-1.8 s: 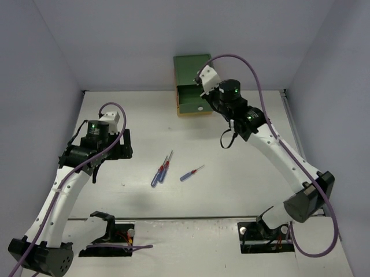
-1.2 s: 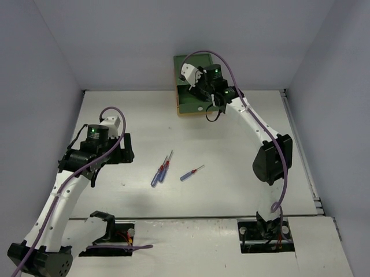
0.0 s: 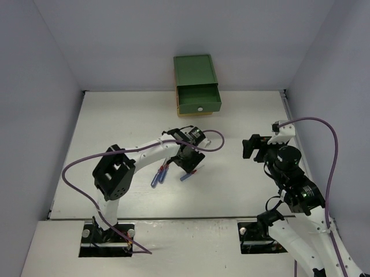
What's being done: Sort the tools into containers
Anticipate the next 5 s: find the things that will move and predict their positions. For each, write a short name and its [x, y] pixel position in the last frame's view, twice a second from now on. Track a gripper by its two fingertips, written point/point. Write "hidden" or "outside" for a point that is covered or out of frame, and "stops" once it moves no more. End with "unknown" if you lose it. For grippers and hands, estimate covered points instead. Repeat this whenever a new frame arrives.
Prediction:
small blue and red screwdriver: [190, 174] [190, 174] [196, 157] hidden hidden hidden hidden hidden hidden hidden hidden
blue and red screwdriver: [158, 173] [158, 173] [158, 173] [158, 173] [158, 173] [158, 173] [158, 173] [158, 173] [158, 173] [158, 166] [158, 149]
robot's left gripper: [181, 166]/[188, 172] [185, 173]/[189, 177] [189, 171]/[190, 172] [196, 100]/[197, 100] [186, 91]/[187, 92] [190, 89]/[192, 92] [186, 87]/[192, 96] [152, 126]/[162, 131] [153, 166]/[161, 169] [154, 169]/[161, 172] [154, 173]/[158, 174]
robot's right gripper: [244, 140]/[261, 140] [247, 145]/[265, 144] [254, 144]/[273, 146] [257, 135]/[277, 139] [248, 145]/[267, 146] [249, 147]/[267, 149] [249, 147]/[267, 150] [243, 147]/[263, 149] [239, 150]/[258, 150] stops

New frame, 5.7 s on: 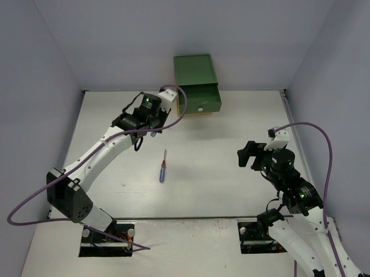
blue and red screwdriver: [158, 124] hidden hidden hidden hidden [195, 102] stops
robot's left gripper: [160, 122]/[162, 123] [175, 87]/[177, 89] [196, 78]/[197, 80] [196, 87]/[199, 91] [179, 90]/[187, 96] [154, 151]/[164, 153] [161, 172]/[166, 173] [162, 177]/[164, 177] [161, 149]/[163, 150] [182, 101]/[183, 102] [188, 95]/[189, 98]

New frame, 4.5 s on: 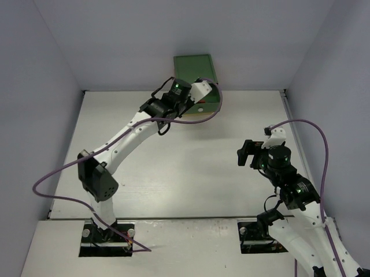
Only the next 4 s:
green drawer: [198, 99] [198, 99] [198, 99] [198, 99] [198, 97] [197, 92] stops
robot's left gripper: [180, 102]/[182, 104] [188, 95]/[189, 97] [185, 86]/[191, 95] [134, 89]/[153, 93] [111, 137]/[130, 138] [107, 140]/[126, 140] [105, 143]/[124, 143] [103, 136]/[123, 135] [93, 138]/[114, 137]
robot's right gripper: [238, 151]/[258, 151] [237, 149]/[257, 149] [232, 139]/[251, 138] [207, 115]/[223, 113] [192, 112]/[207, 110] [187, 96]/[203, 94] [185, 100]/[200, 99] [228, 96]/[251, 95] [271, 130]/[297, 137]

